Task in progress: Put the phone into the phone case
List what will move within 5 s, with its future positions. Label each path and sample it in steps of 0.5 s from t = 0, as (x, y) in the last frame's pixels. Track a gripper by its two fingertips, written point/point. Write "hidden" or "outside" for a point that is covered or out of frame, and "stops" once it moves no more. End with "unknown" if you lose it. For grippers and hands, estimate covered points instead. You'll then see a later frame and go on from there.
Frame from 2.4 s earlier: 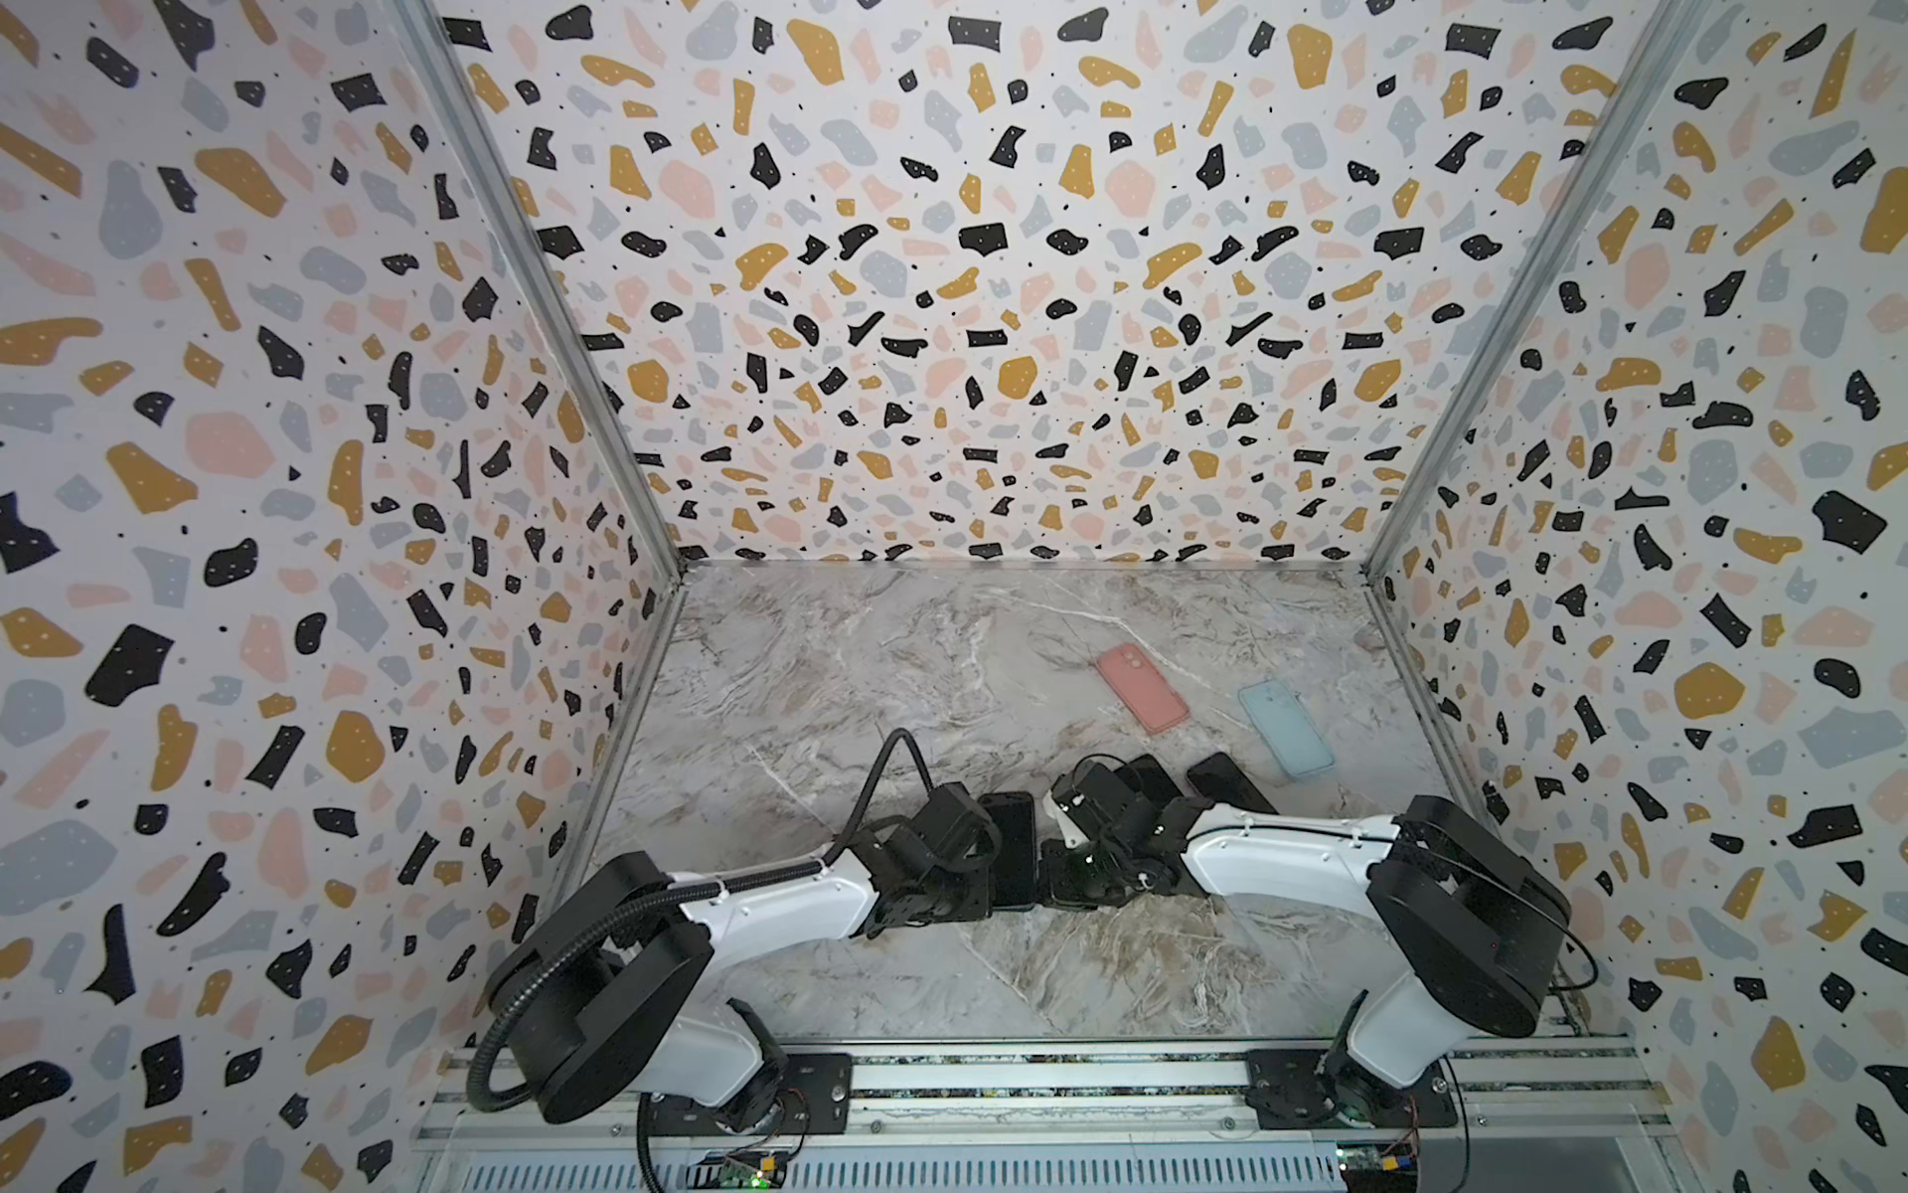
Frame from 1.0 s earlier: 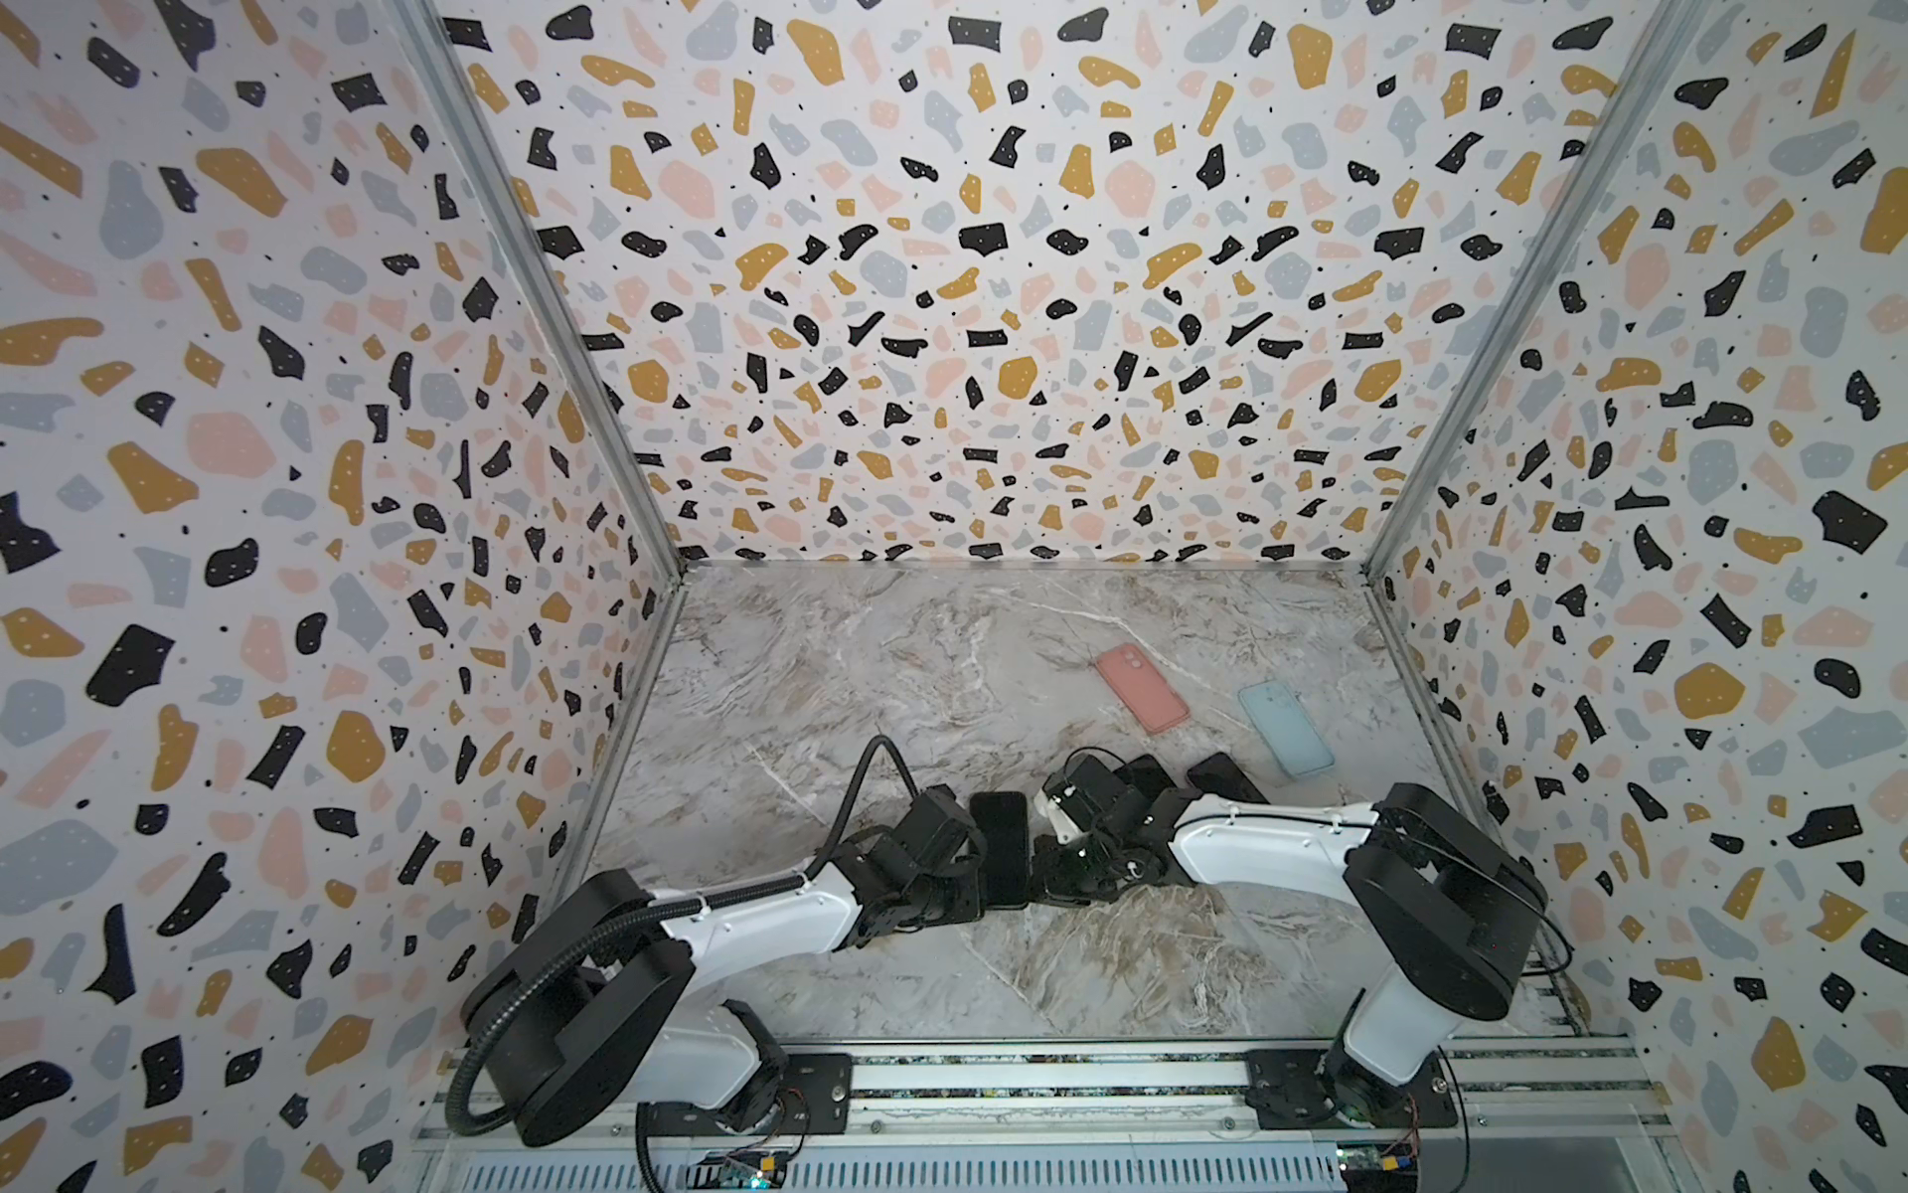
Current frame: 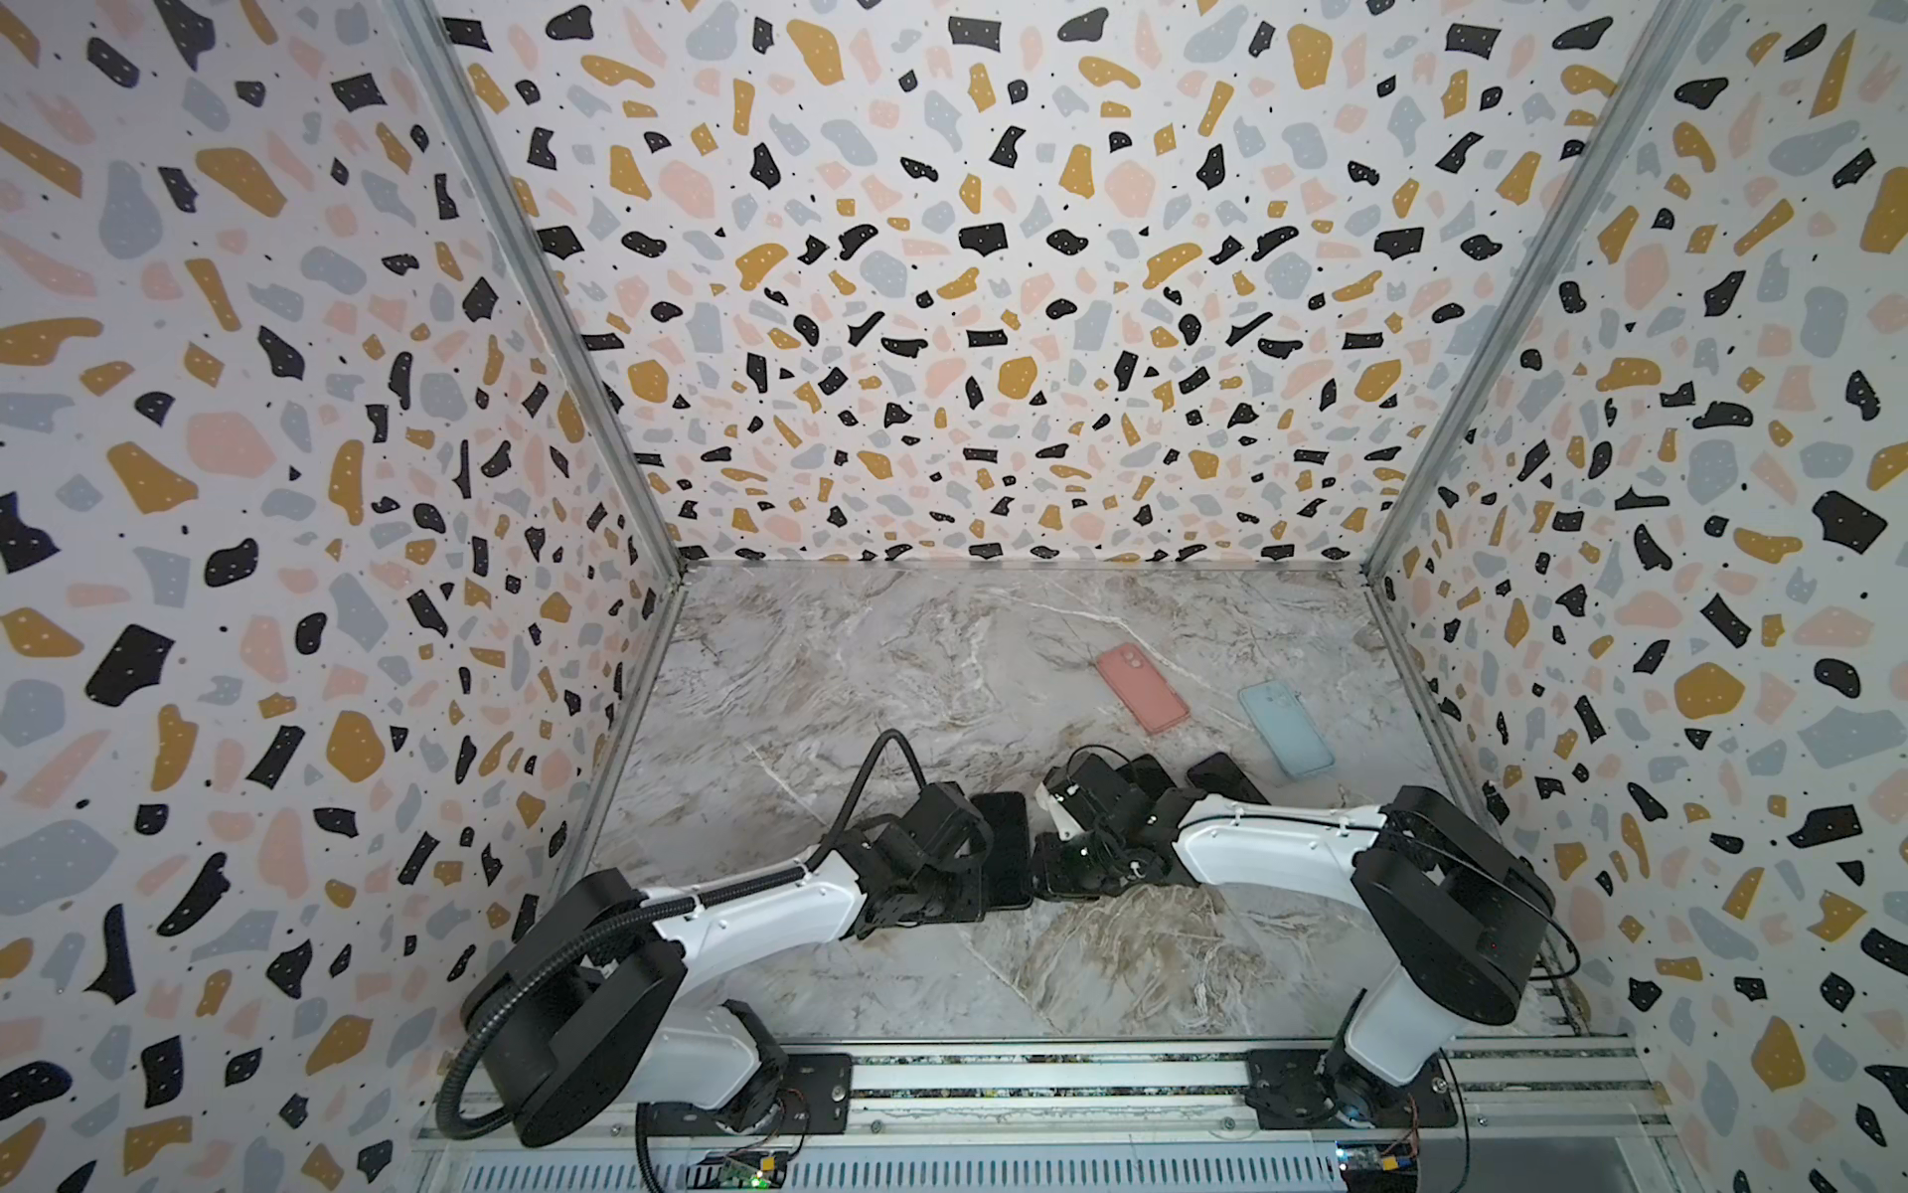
black phone in dark case: (999, 847) (999, 847) (999, 847) (999, 847) (999, 848) (999, 849) (999, 850) (1000, 852) (1001, 853) (993, 840) (965, 800)
left gripper: (984, 901)/(984, 883) (981, 907)/(981, 889) (981, 907)/(981, 889) (981, 907)/(981, 889) (975, 887)/(1003, 876) (969, 868)/(1024, 864) (966, 856)/(1038, 856) (967, 856)/(1039, 856) (969, 856)/(1040, 856) (960, 842)/(1031, 842) (932, 799)/(1002, 799)
right gripper: (1035, 886)/(1035, 868) (1035, 892)/(1035, 874) (1031, 892)/(1031, 874) (1031, 892)/(1031, 874) (1058, 888)/(1051, 859) (1084, 885)/(1071, 844) (1101, 884)/(1083, 836) stops

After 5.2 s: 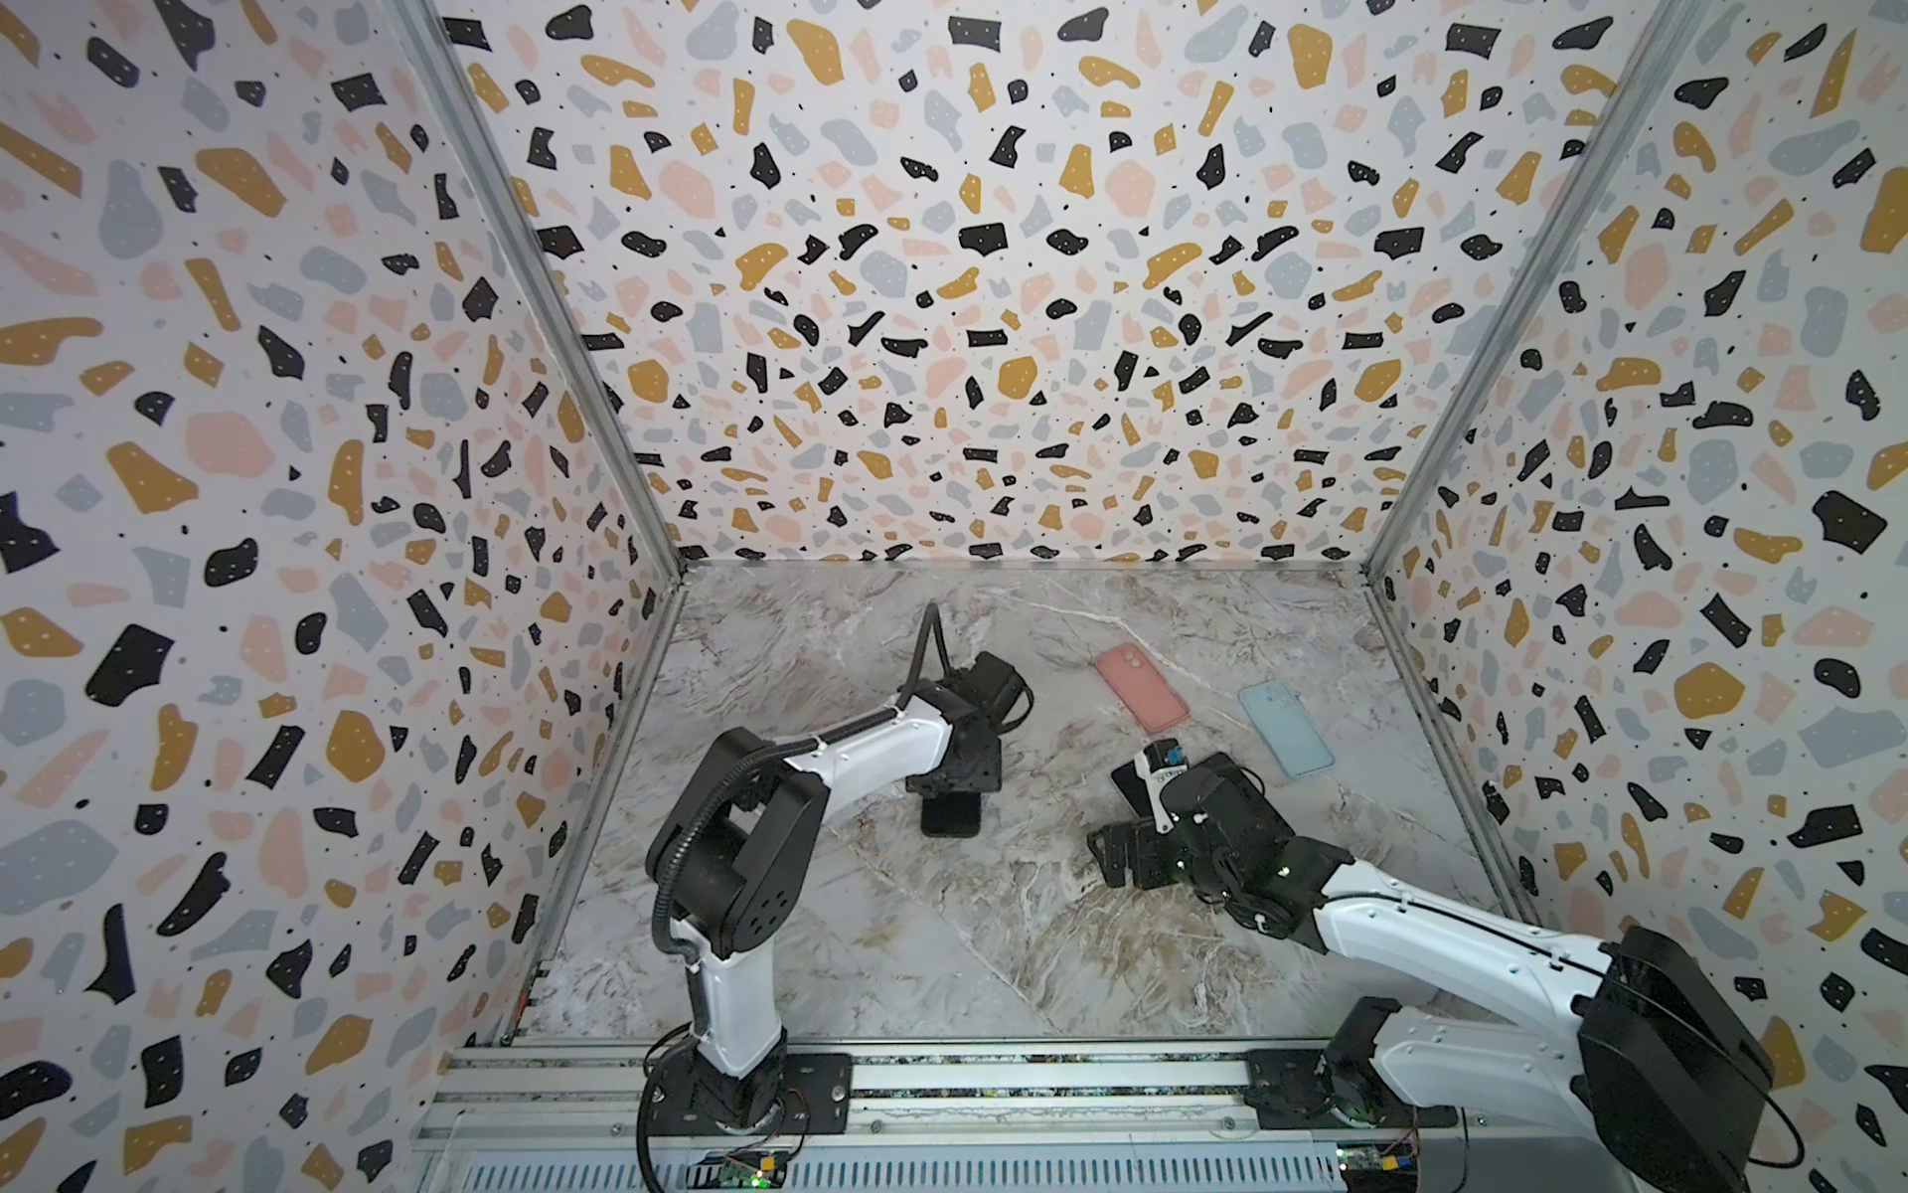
black phone in dark case: (954, 784) (923, 727) (879, 699) (857, 700) stops
pink phone case: (1142, 686) (1142, 686) (1142, 686) (1142, 686) (1142, 686) (1142, 686) (1142, 686) (1142, 686) (1140, 684) (1137, 683) (1117, 755)
left gripper: (921, 781)/(990, 781) (892, 725)/(959, 725) (850, 694)/(915, 694) (827, 692)/(892, 692) (822, 695)/(890, 695) (869, 701)/(912, 687) (967, 746)/(969, 707) (1005, 783)/(1008, 741) (1015, 783)/(1018, 741) (1014, 781)/(1017, 737) (1011, 817)/(1012, 772)
right gripper: (1106, 883)/(1088, 835) (1105, 876)/(1087, 829) (1106, 874)/(1088, 826) (1106, 874)/(1088, 826) (1106, 874)/(1088, 826) (1113, 843)/(1095, 798) (1134, 761)/(1121, 719) (1152, 701)/(1145, 663) (1155, 686)/(1149, 650) (1154, 686)/(1148, 650) (1137, 767)/(1131, 727)

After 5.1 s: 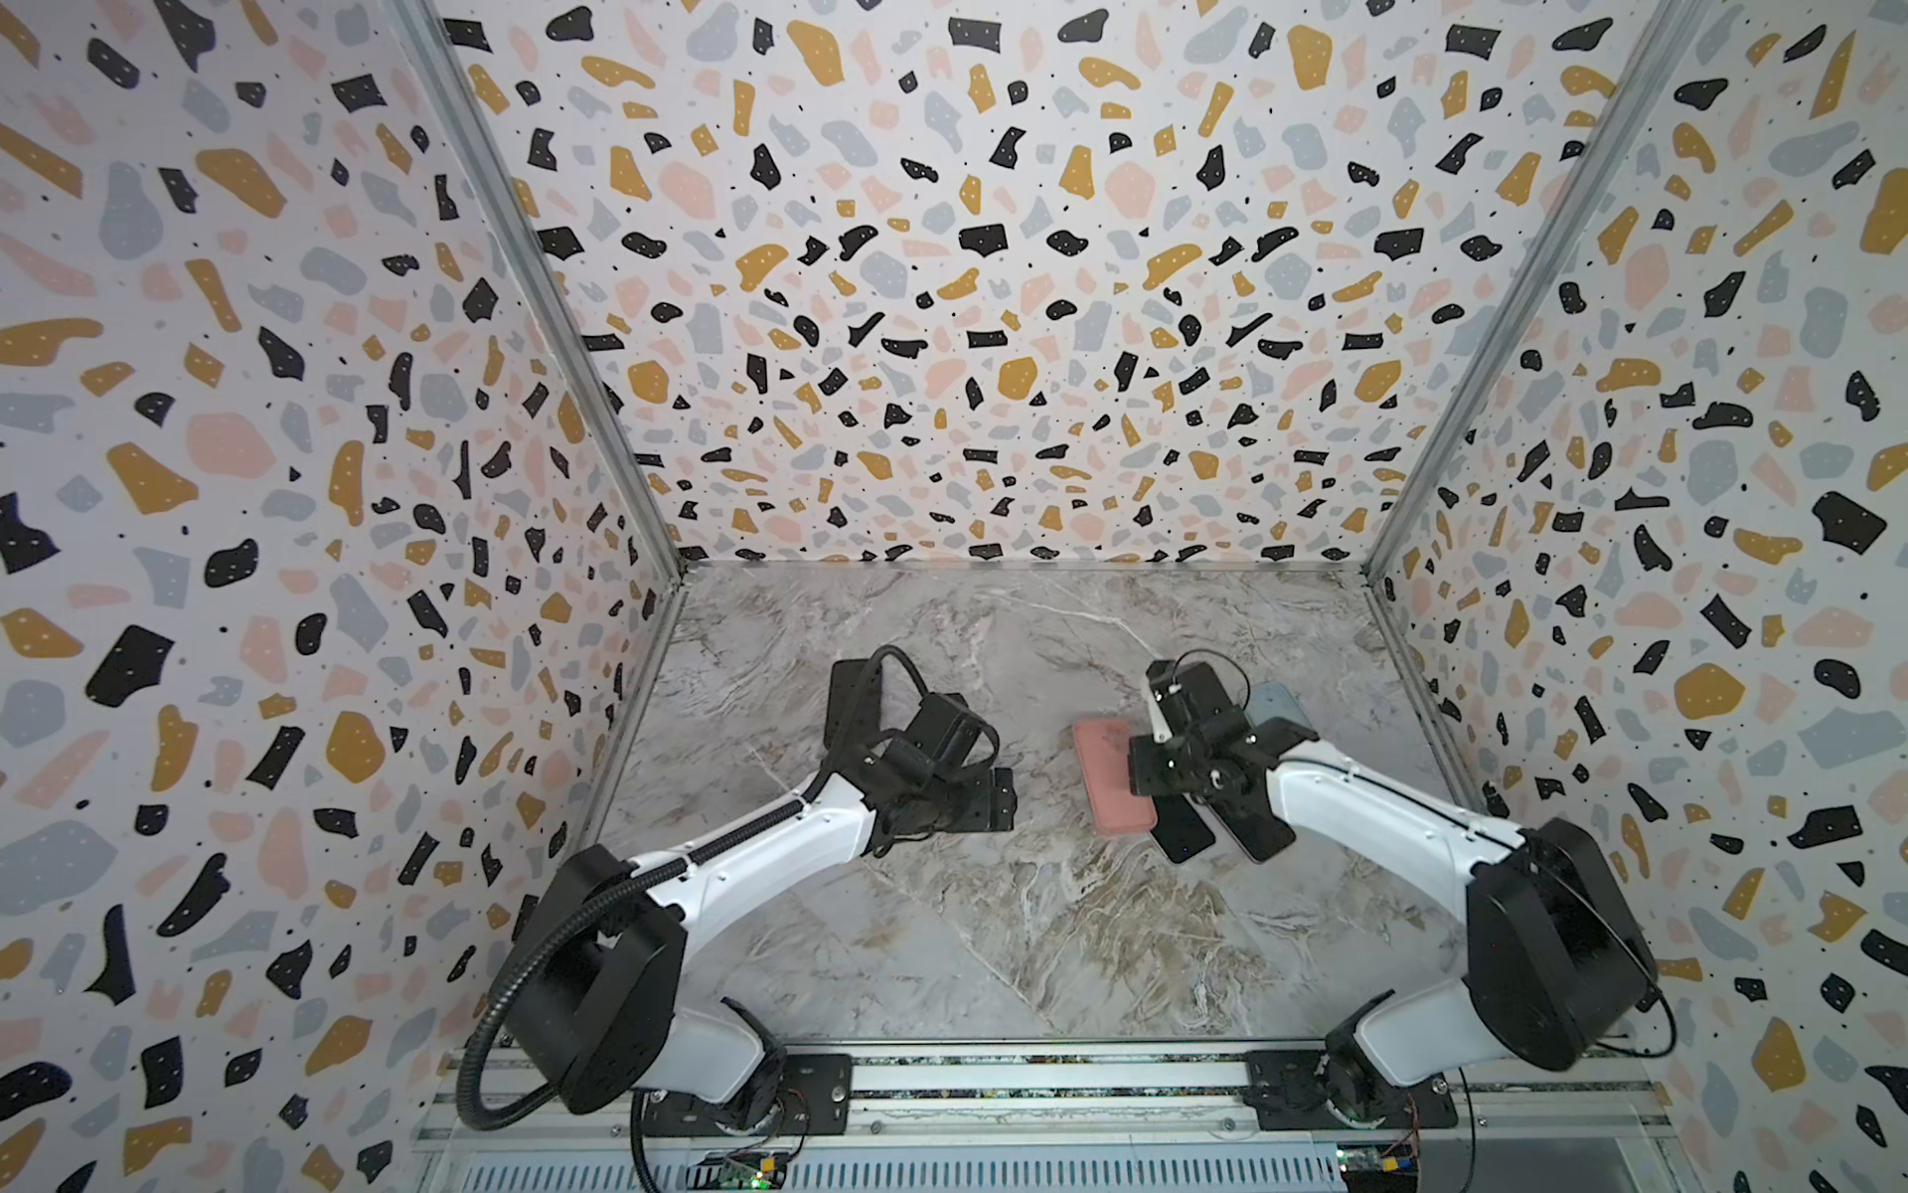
pink phone case: (1112, 772) (1095, 874) (1067, 910) (1052, 919) stops
left gripper: (1011, 826)/(1011, 781) (1021, 846)/(1021, 801) (1029, 853)/(1029, 808) (1035, 853)/(1035, 805) (1052, 853)/(1052, 805) (1070, 853)/(1070, 805) (1073, 853)/(1073, 805) (1076, 853)/(1076, 808) (1076, 855)/(1076, 811) (1086, 848)/(1086, 805) (1109, 826)/(1109, 788)
right gripper: (1133, 787)/(1127, 746) (1118, 889)/(1112, 845) (1094, 919)/(1088, 874) (1079, 931)/(1070, 898) (1124, 859)/(1109, 820) (1142, 832)/(1130, 790) (1139, 840)/(1127, 798) (1144, 836)/(1132, 797) (1142, 835)/(1131, 796) (1146, 843)/(1136, 804) (1141, 851)/(1130, 814)

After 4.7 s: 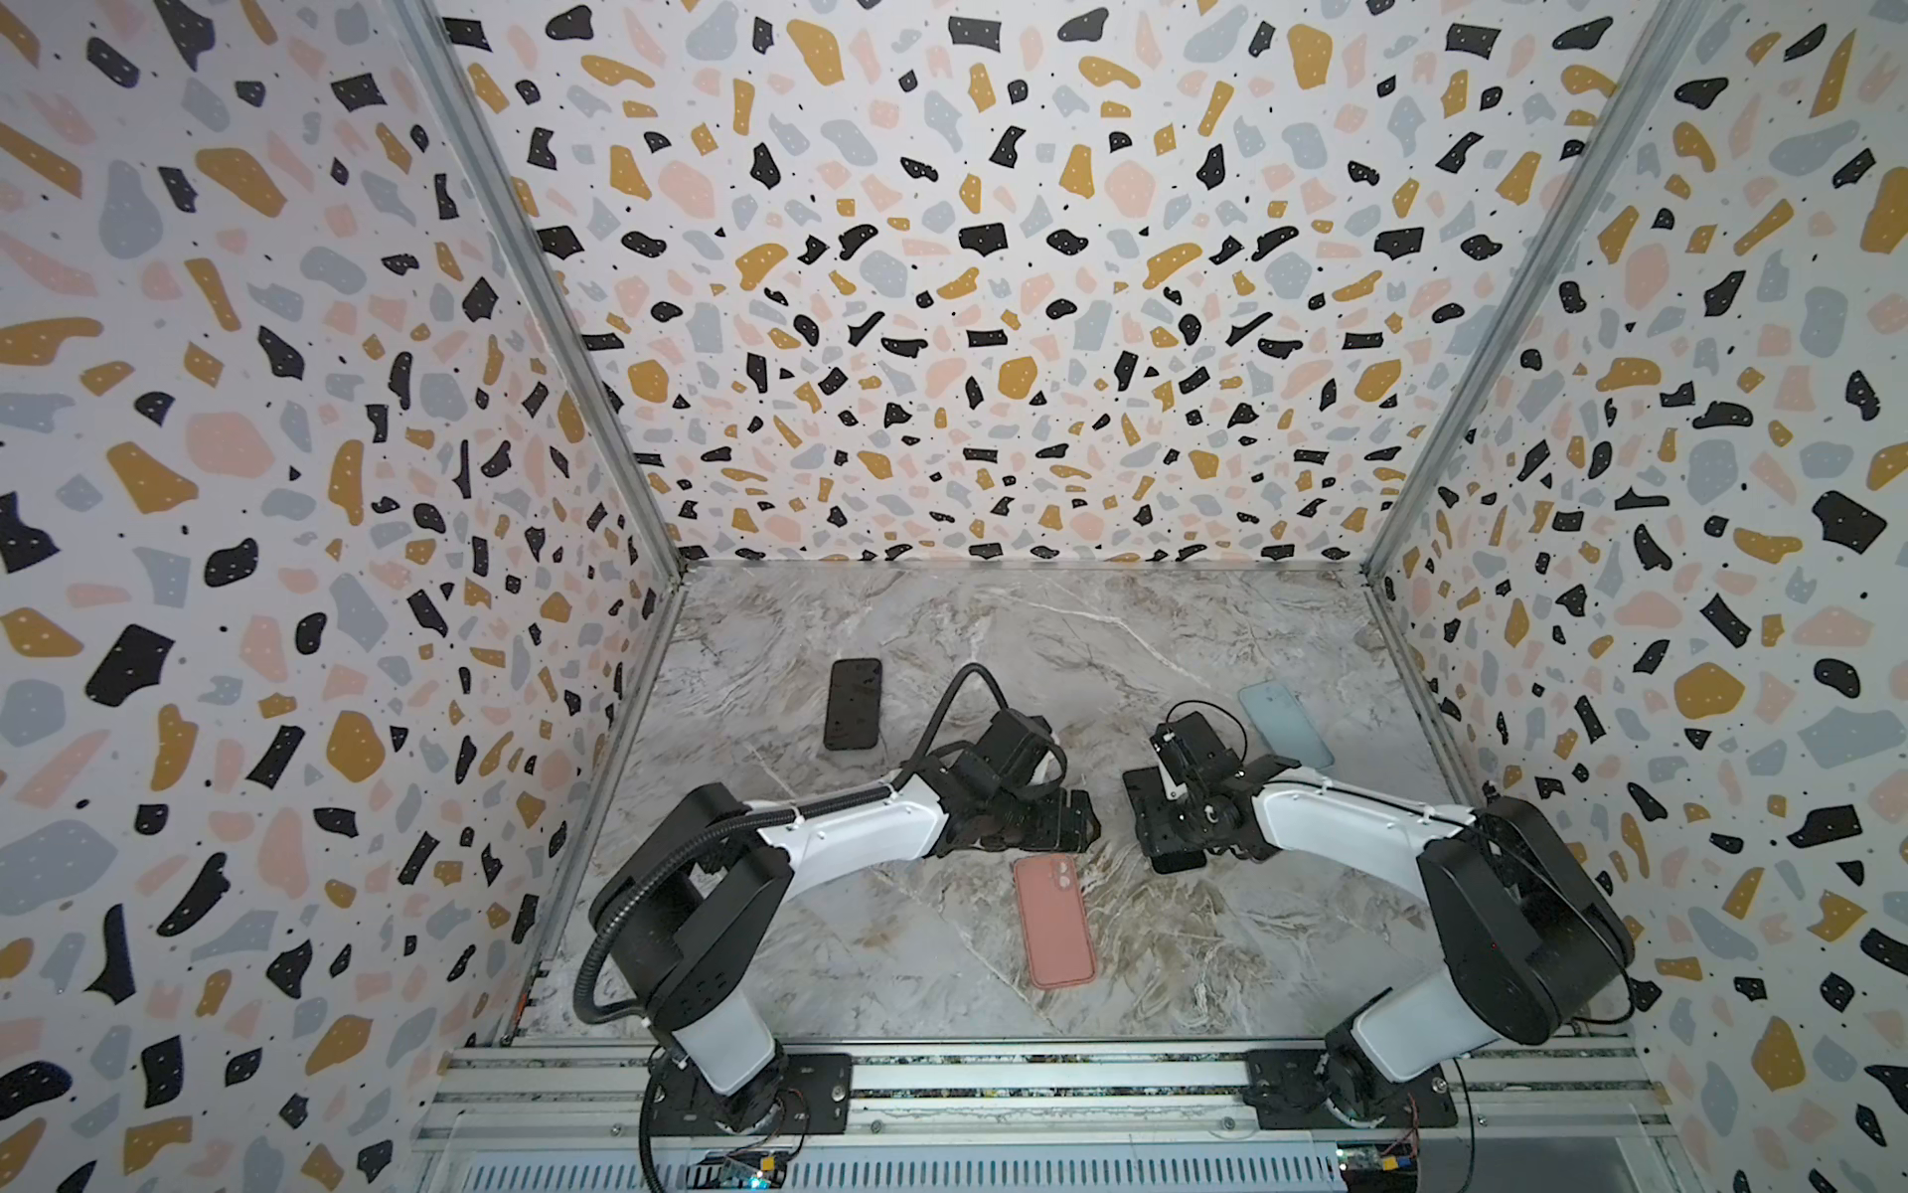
left gripper: (1091, 844)/(1091, 802) (1121, 814)/(1121, 778) (1118, 805)/(1118, 781) (1113, 798)/(1111, 779) (1112, 794)/(1109, 778) (1112, 793)/(1109, 778) (1106, 793)/(1103, 778) (1103, 772)/(1100, 758) stops
right gripper: (1148, 847)/(1139, 808) (1136, 853)/(1124, 817) (1136, 865)/(1127, 826) (1131, 867)/(1122, 829) (1130, 868)/(1121, 829) (1130, 868)/(1121, 829) (1154, 856)/(1145, 808) (1201, 856)/(1192, 826) (1202, 849)/(1198, 822) stops

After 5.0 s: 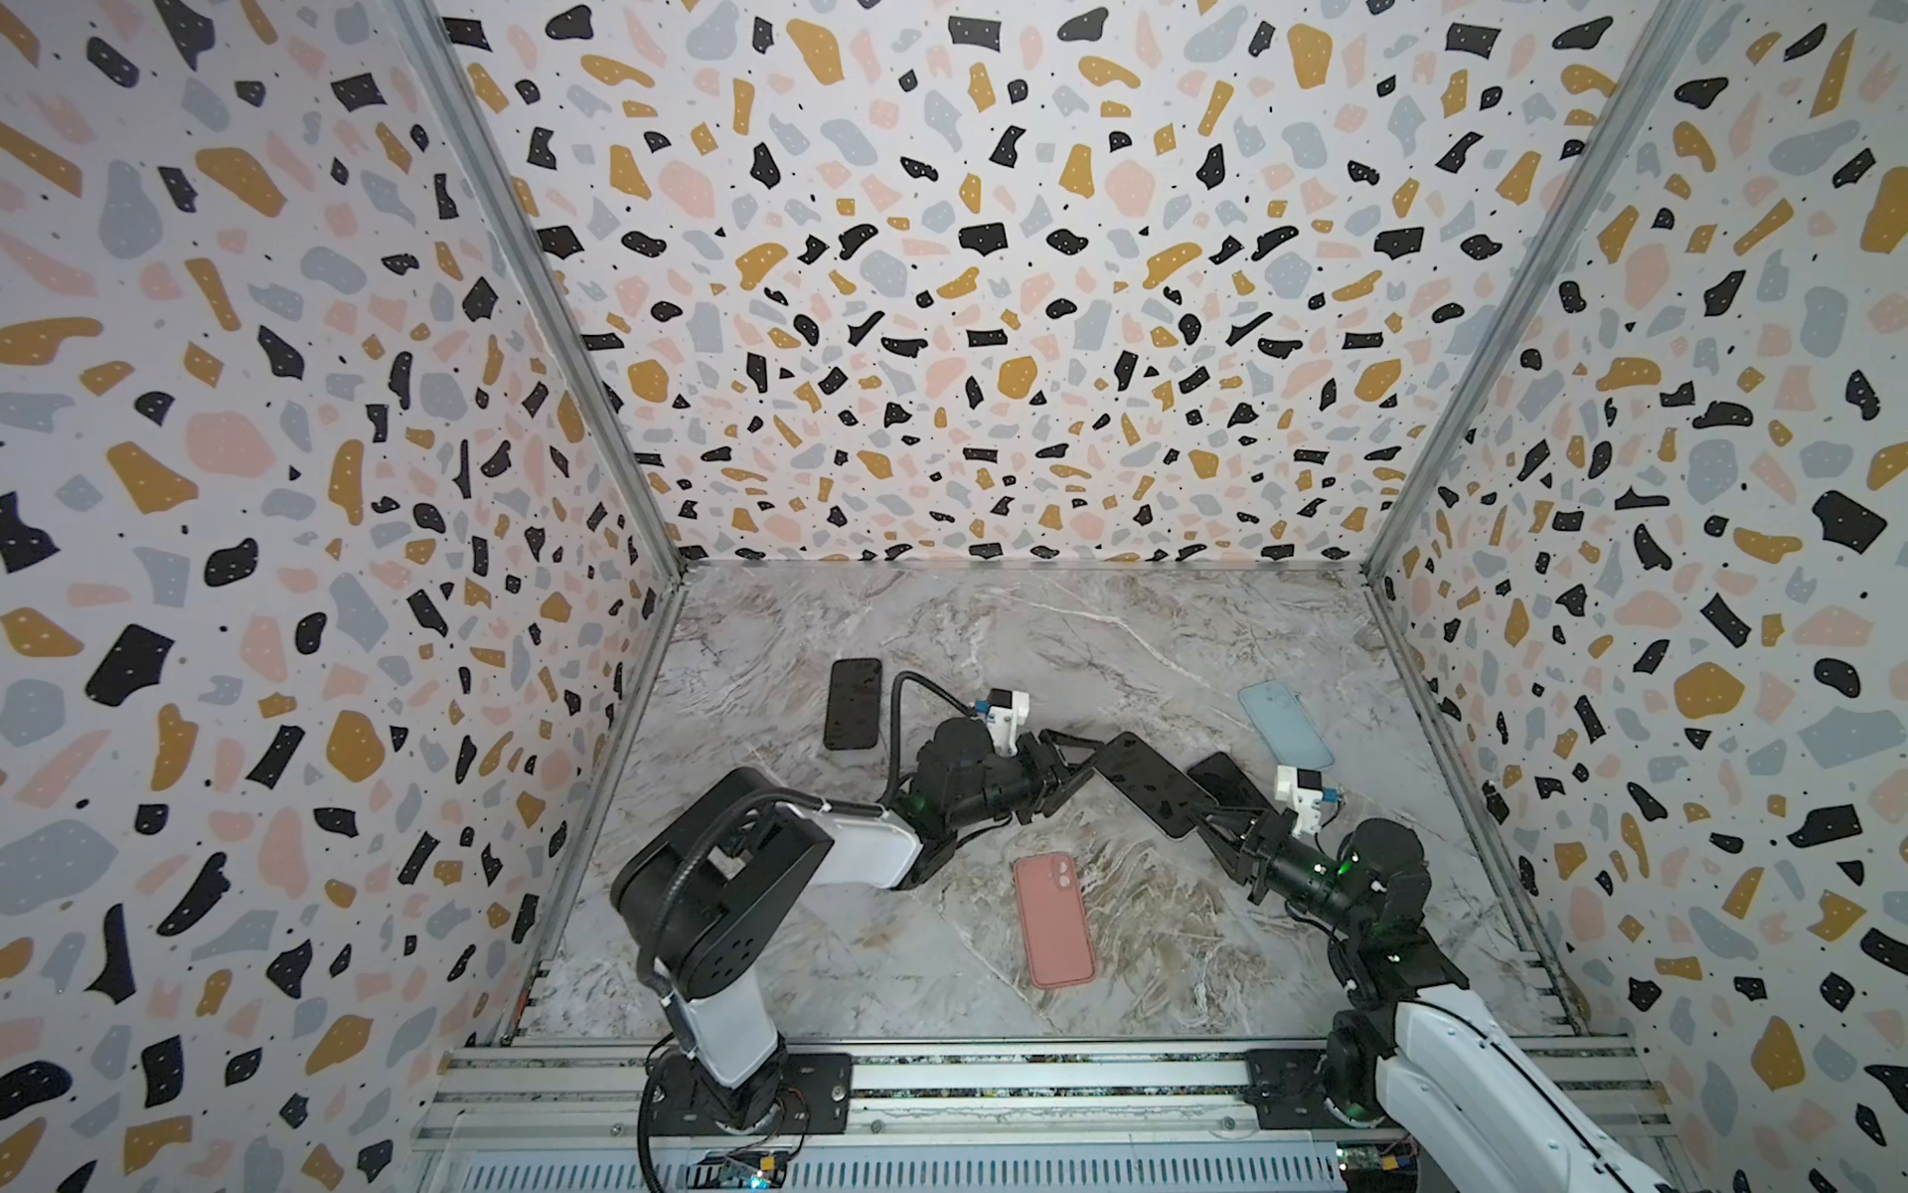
pink phone case: (1052, 919) (1052, 919) (1052, 918) (1052, 916) (1052, 913) (1063, 888) (1039, 872) stops
black phone: (1154, 784) (1154, 793) (1154, 800) (1154, 804) (1154, 805) (1148, 814) (1114, 828) (1081, 856) (1071, 862) stops
left gripper: (1097, 769)/(1103, 743) (1057, 818)/(1072, 787) (1026, 859)/(1048, 827) (1030, 874)/(1055, 846) (1029, 880)/(1058, 853) (1015, 883)/(1042, 853) (991, 883)/(1007, 847) (981, 883)/(996, 847) (980, 870)/(995, 840) stops
right gripper: (1204, 835)/(1210, 814) (1204, 840)/(1210, 819) (1204, 844)/(1210, 824) (1202, 846)/(1210, 825) (1201, 847)/(1210, 826) (1199, 853)/(1208, 834) (1165, 856)/(1171, 838) (1138, 872)/(1144, 851) (1126, 871)/(1132, 852) stops

